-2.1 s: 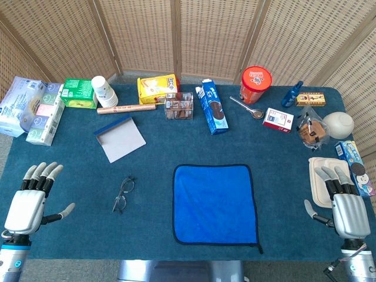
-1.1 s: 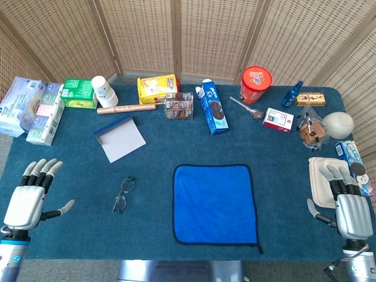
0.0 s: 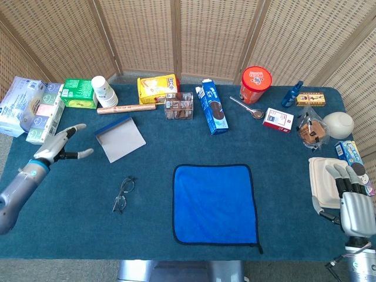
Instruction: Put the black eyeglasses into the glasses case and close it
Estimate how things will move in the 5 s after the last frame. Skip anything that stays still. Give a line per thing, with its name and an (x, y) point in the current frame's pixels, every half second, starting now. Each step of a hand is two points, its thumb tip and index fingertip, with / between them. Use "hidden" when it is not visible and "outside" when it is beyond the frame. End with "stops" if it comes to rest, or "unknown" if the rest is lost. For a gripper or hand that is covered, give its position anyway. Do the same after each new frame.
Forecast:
blue and grey glasses case: (120, 139) (120, 139) (120, 139) (123, 141) (133, 150) (136, 154) (136, 156) (136, 156) (138, 160) (139, 169) (141, 177)
black eyeglasses: (124, 194) (124, 194) (124, 194) (124, 194) (124, 194) (124, 194) (124, 194) (124, 194) (124, 194) (124, 198) (124, 203)
left robot hand: (92, 150)/(85, 126) (106, 135)/(98, 115) (119, 128)/(111, 112) (135, 132)/(129, 116) (147, 142)/(144, 124) (149, 149)/(148, 128) (143, 152)/(142, 130) (149, 147)/(145, 127) (152, 157)/(149, 137) (149, 168)/(150, 146) (148, 173)/(150, 150)
right robot hand: (313, 197)/(327, 166) (319, 196)/(334, 166) (322, 196)/(338, 167) (325, 197)/(342, 168) (327, 198)/(344, 168) (328, 199)/(347, 169) (330, 200)/(349, 169) (334, 201)/(354, 172) (335, 202)/(355, 172) (338, 204)/(359, 174) (337, 205)/(360, 175)

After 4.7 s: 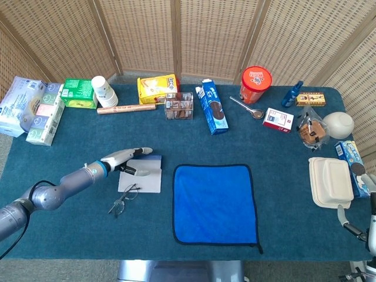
blue and grey glasses case: (140, 173) (141, 179) (142, 183) stops
black eyeglasses: (125, 200) (124, 205) (124, 207) (124, 207) (124, 207) (124, 207) (124, 207) (123, 208) stops
left robot hand: (150, 172)/(152, 150) (146, 174)/(149, 150) (137, 176)/(140, 153) (120, 187)/(120, 170) (117, 202)/(116, 182) (120, 207)/(121, 189) (124, 211)/(124, 198) (123, 211)/(125, 202) (122, 211)/(124, 205) (121, 213)/(124, 207) (120, 213)/(123, 208)
right robot hand: (340, 206)/(363, 176) (336, 204)/(358, 174) (329, 201)/(349, 170) (320, 196)/(338, 165) (322, 196)/(340, 164) (327, 196)/(346, 164) (334, 199)/(356, 167) (338, 201)/(362, 170) (342, 203)/(367, 172) (343, 205)/(369, 174) (345, 206)/(371, 174)

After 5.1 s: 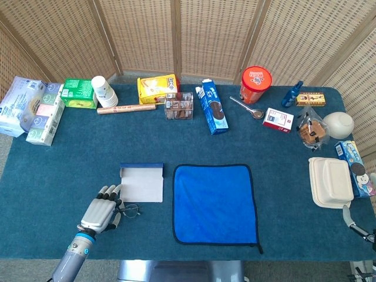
black eyeglasses: (122, 211) (122, 211) (123, 213) (123, 214) (125, 209) (129, 190) (134, 183) (139, 178) (144, 176) stops
left robot hand: (119, 213)/(123, 208) (121, 214)/(123, 208) (122, 214)/(123, 210) (123, 214)/(122, 211) (125, 209)/(125, 206) (129, 192)/(129, 187) (132, 184)/(133, 180) (138, 178)/(140, 174) (142, 176)/(145, 171) (143, 177)/(147, 169) (141, 176)/(147, 159)
right robot hand: (345, 206)/(371, 175) (347, 206)/(374, 175) (349, 206)/(375, 176) (351, 207)/(375, 177) (353, 207)/(375, 177) (354, 208)/(375, 178) (354, 209)/(375, 179) (356, 209)/(375, 179) (358, 210)/(375, 180) stops

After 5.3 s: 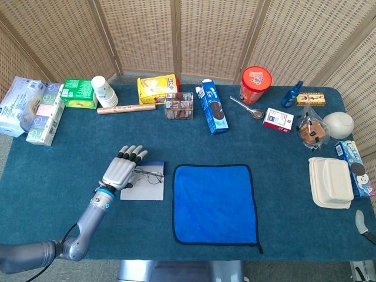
blue and grey glasses case: (142, 180) (142, 180) (142, 180) (143, 179) (144, 177) (144, 177) (144, 177) (144, 177) (144, 177) (146, 183) (147, 195)
black eyeglasses: (145, 176) (145, 176) (146, 173) (147, 172) (147, 169) (145, 167) (145, 167) (145, 166) (146, 166) (148, 172) (150, 184)
left robot hand: (140, 176)/(146, 152) (142, 174)/(150, 149) (145, 171)/(153, 147) (147, 172)/(156, 147) (147, 168)/(154, 143) (145, 167)/(152, 143) (146, 165)/(153, 140) (148, 167)/(155, 143) (150, 176)/(159, 152) (154, 184)/(165, 161) (155, 195)/(168, 172)
right robot hand: (358, 210)/(375, 181) (360, 212)/(375, 182) (361, 213)/(375, 183) (362, 214)/(375, 184) (364, 214)/(375, 184) (364, 215)/(375, 185) (366, 216)/(375, 186) (365, 216)/(375, 186) (365, 216)/(375, 186) stops

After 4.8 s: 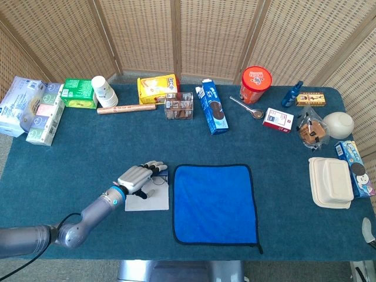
blue and grey glasses case: (147, 190) (148, 202) (146, 211) (147, 217) (147, 226) (147, 230) (147, 230) (144, 234) (139, 239) (136, 242) (135, 243)
black eyeglasses: (149, 180) (152, 192) (150, 200) (151, 205) (150, 214) (150, 217) (150, 217) (149, 223) (144, 227) (139, 231) (138, 232)
left robot hand: (154, 190)/(166, 167) (156, 203)/(171, 179) (152, 211)/(168, 187) (152, 218)/(169, 193) (149, 228)/(167, 203) (147, 230)/(165, 206) (157, 228)/(176, 204) (159, 238)/(179, 215) (151, 243)/(171, 219) (144, 245)/(163, 220) (140, 245)/(158, 219)
right robot hand: (365, 218)/(375, 188) (365, 220)/(375, 190) (365, 221)/(375, 191) (364, 221)/(375, 191) (364, 222)/(375, 192) (363, 221)/(375, 192) (366, 223)/(375, 193) (367, 224)/(375, 194) (367, 225)/(375, 195) (365, 225)/(375, 194) (364, 225)/(375, 193)

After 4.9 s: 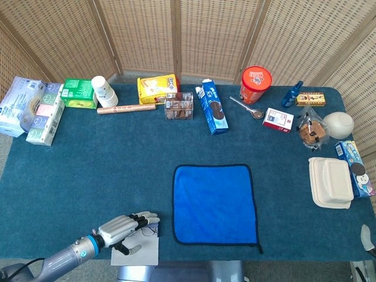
left robot hand: (141, 246)/(159, 220) (138, 240)/(154, 212) (109, 233)/(116, 206) (99, 249)/(106, 227) (99, 258)/(105, 236) (90, 260)/(98, 237) (102, 260)/(113, 236) (111, 259)/(121, 240) (117, 262)/(125, 246) (121, 266)/(132, 251) (126, 268)/(138, 251)
right robot hand: (364, 225)/(375, 194) (361, 223)/(375, 188) (333, 209)/(357, 173) (305, 205)/(321, 166) (300, 205)/(313, 164) (302, 211)/(314, 169) (311, 220)/(324, 177) (315, 223)/(329, 180) (320, 225)/(335, 181) (326, 227)/(342, 183) (330, 229)/(347, 185)

